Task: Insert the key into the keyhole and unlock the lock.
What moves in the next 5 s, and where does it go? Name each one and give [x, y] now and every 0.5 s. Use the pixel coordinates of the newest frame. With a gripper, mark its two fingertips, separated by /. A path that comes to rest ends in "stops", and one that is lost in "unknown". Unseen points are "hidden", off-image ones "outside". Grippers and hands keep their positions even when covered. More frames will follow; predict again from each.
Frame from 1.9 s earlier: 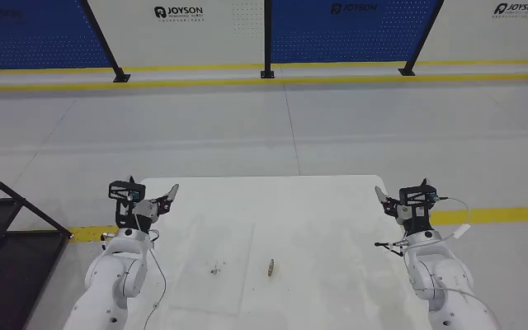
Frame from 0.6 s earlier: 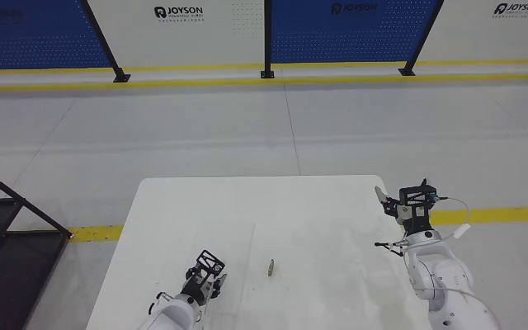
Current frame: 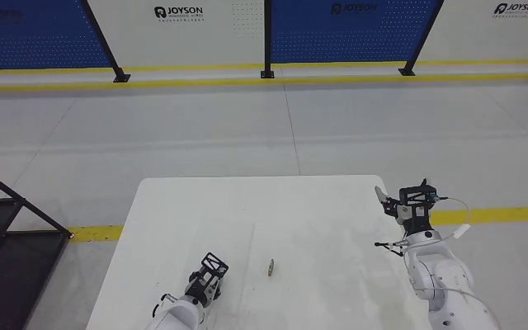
small silver key: hidden hidden hidden hidden [221, 261] [220, 262] [212, 254] [207, 252] stops
robot's left gripper: [206, 264]/[225, 279] [210, 265]/[221, 274] [214, 268]/[215, 269] [213, 265]/[214, 265] [220, 258]/[221, 258] [220, 262]/[220, 262] [214, 255]/[215, 255] [205, 251]/[205, 251] stops
robot's right gripper: [373, 188]/[425, 181] [373, 188]/[425, 181] [373, 188]/[425, 181] [373, 188]/[425, 181] [373, 188]/[425, 181] [354, 197]/[407, 185] [267, 288]/[302, 244] [254, 301]/[289, 256] [253, 290]/[292, 260] [254, 283]/[291, 260] [257, 270]/[276, 262]

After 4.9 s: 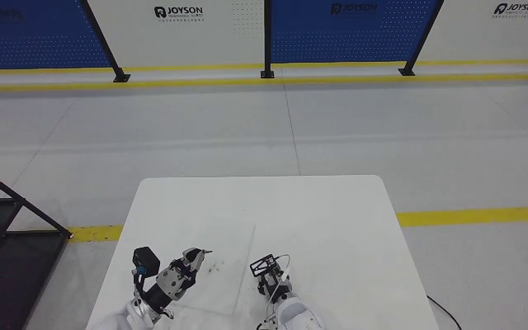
small silver key: [206, 252] [206, 252] [209, 252] [213, 254] [217, 257] [221, 255] [229, 247] [235, 245] stops
brass padlock: hidden hidden hidden [271, 254] [269, 256] [260, 257] [258, 249] stops
robot's left gripper: [205, 251]/[205, 251] [205, 251]/[205, 251] [205, 251]/[205, 251] [210, 253]/[210, 254] [215, 256]/[215, 257] [217, 254]/[217, 254] [222, 244]/[222, 244] [229, 243]/[229, 244] stops
robot's right gripper: [256, 272]/[275, 262] [261, 268]/[274, 262] [265, 260]/[267, 259] [268, 251]/[269, 250] [264, 252]/[265, 251] [255, 254]/[256, 253] [258, 238]/[258, 237] [252, 243]/[252, 242] stops

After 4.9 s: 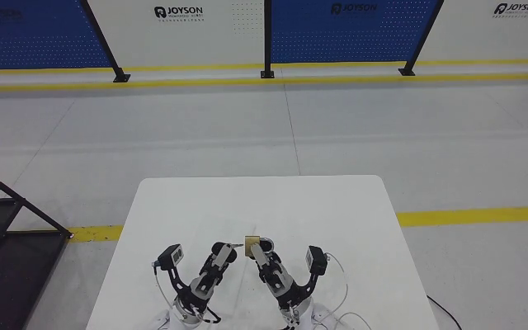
small silver key: [236, 246] [236, 247] [237, 247] [237, 248] [239, 248] [239, 249] [238, 252] [237, 254] [236, 256] stops
brass padlock: [257, 246] [257, 245] [256, 245] [255, 246] [256, 246] [256, 248] [253, 250] [250, 252] [249, 253] stops
robot's left gripper: [230, 245]/[230, 245] [231, 247]/[231, 247] [231, 247]/[231, 247] [232, 248]/[232, 249] [233, 244]/[228, 256] [231, 249]/[229, 255] [231, 252]/[231, 253] [231, 254]/[231, 254] [231, 253]/[230, 258] [232, 258]/[232, 259] [231, 260]/[231, 260]
robot's right gripper: [252, 243]/[252, 242] [252, 243]/[252, 242] [250, 242]/[250, 241] [245, 245]/[245, 244] [247, 245]/[247, 244] [251, 244]/[251, 244] [247, 246]/[247, 246] [244, 250]/[245, 249] stops

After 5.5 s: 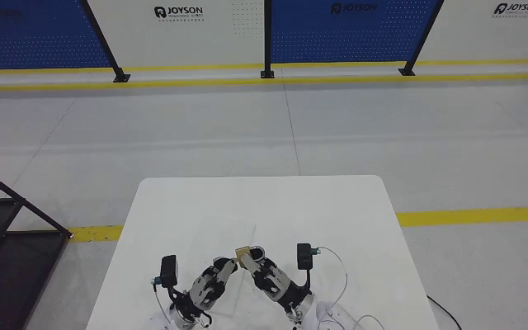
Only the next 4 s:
small silver key: [237, 260] [241, 260] [242, 261] [242, 262] [243, 262] [240, 260] [224, 270] [217, 279] [222, 280]
brass padlock: [248, 256] [252, 255] [253, 254] [255, 253] [256, 252] [250, 251] [229, 259] [220, 269] [226, 268]
robot's left gripper: [234, 261]/[234, 261] [238, 261]/[239, 262] [239, 262]/[239, 262] [240, 262]/[240, 263] [241, 265]/[242, 265] [218, 245]/[240, 279] [152, 235]/[186, 267] stops
robot's right gripper: [241, 254]/[241, 254] [242, 254]/[243, 253] [243, 253]/[244, 253] [244, 253]/[244, 252] [245, 252]/[245, 252] [250, 246]/[250, 246] [213, 270]/[214, 270] [203, 278]/[223, 270] [208, 276]/[246, 257]

